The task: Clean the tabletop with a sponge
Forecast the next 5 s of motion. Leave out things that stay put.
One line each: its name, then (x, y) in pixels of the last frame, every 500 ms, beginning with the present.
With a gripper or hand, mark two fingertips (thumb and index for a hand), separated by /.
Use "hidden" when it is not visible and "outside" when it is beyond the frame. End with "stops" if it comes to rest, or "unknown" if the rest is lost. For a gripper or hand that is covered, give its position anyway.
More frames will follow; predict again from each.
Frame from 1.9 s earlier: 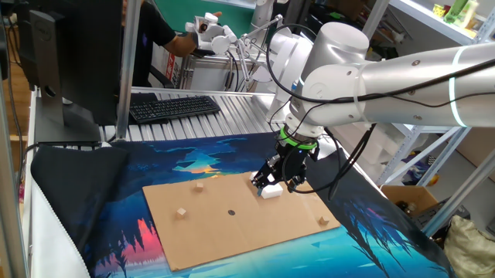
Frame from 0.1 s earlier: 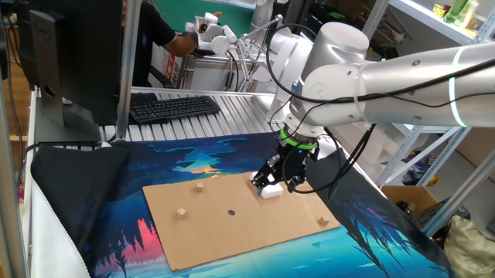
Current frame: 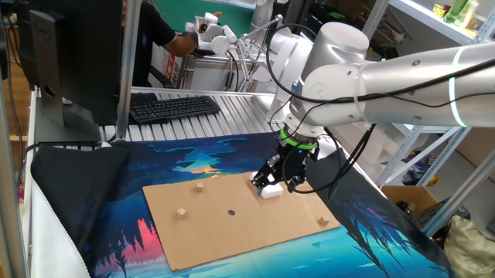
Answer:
gripper: (258, 194)/(288, 191) (259, 195)/(288, 191) (265, 197)/(280, 195) (272, 197)/(273, 197) (275, 195)/(275, 195) (277, 185)/(277, 185) (277, 177)/(277, 177) (277, 171)/(277, 171) (277, 176)/(277, 176) stops

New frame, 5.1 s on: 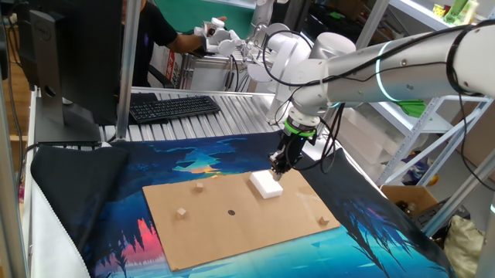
gripper: (276, 179)/(276, 179) (276, 179)/(276, 179) (277, 179)/(277, 179) (276, 180)/(276, 180) (277, 180)/(277, 180) (276, 179)/(276, 179) (276, 172)/(276, 172) (273, 175)/(273, 175) (268, 174)/(275, 173) (264, 172)/(274, 171) (261, 173)/(275, 171)

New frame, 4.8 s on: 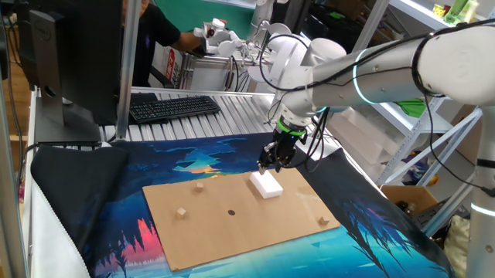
gripper: (264, 173)/(274, 172) (260, 174)/(274, 173) (258, 175)/(274, 173) (256, 178)/(275, 176) (254, 178)/(277, 176) (255, 179)/(274, 177) stops

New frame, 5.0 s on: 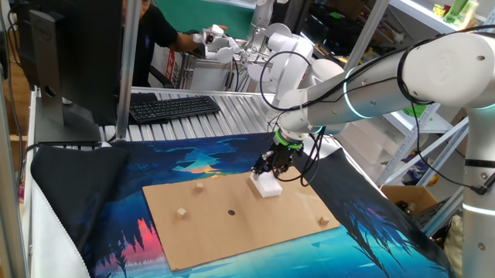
operator's hand: (210, 39)/(227, 28) (210, 39)/(227, 29) (210, 40)/(226, 29) (211, 37)/(227, 26) (213, 31)/(228, 20) (215, 26)/(230, 14) stops

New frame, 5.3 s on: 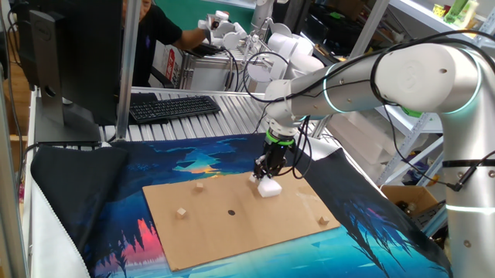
white sponge: (266, 185) (267, 185) (272, 184) (282, 185) (276, 191) (268, 197) (260, 204) (255, 208) (256, 207) (258, 205) (261, 202)
gripper: (258, 184)/(268, 182) (262, 184)/(266, 183) (267, 185)/(271, 184) (276, 185)/(279, 184) (270, 191)/(274, 190) (257, 199)/(261, 199) (252, 205)/(256, 205) (250, 206)/(255, 205) (251, 204)/(256, 204) (254, 203)/(259, 202) (256, 200)/(261, 199)

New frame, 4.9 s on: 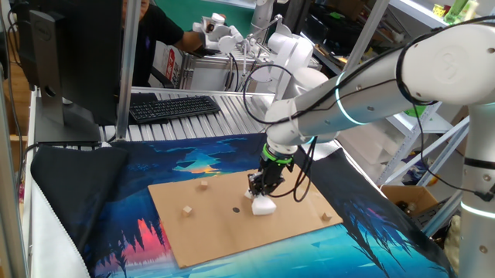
white sponge: (261, 202) (264, 201) (267, 199) (270, 197) (274, 195) (279, 191) (282, 188) (281, 188) (279, 188) (277, 188) (273, 194)
operator's hand: (210, 27)/(225, 15) (212, 27)/(227, 15) (214, 27)/(228, 15) (216, 27)/(230, 15) (218, 27)/(232, 15) (222, 27)/(234, 15) (225, 27)/(237, 15) (224, 27)/(236, 16) (222, 28)/(235, 16) (220, 28)/(234, 16) (218, 28)/(231, 16)
gripper: (255, 200)/(260, 199) (258, 198)/(263, 197) (261, 196)/(266, 195) (264, 196)/(268, 195) (268, 193)/(272, 192) (273, 190)/(276, 189) (277, 186)/(280, 185) (276, 187)/(280, 186) (274, 188)/(278, 187) (270, 188)/(274, 186) (265, 191)/(269, 190)

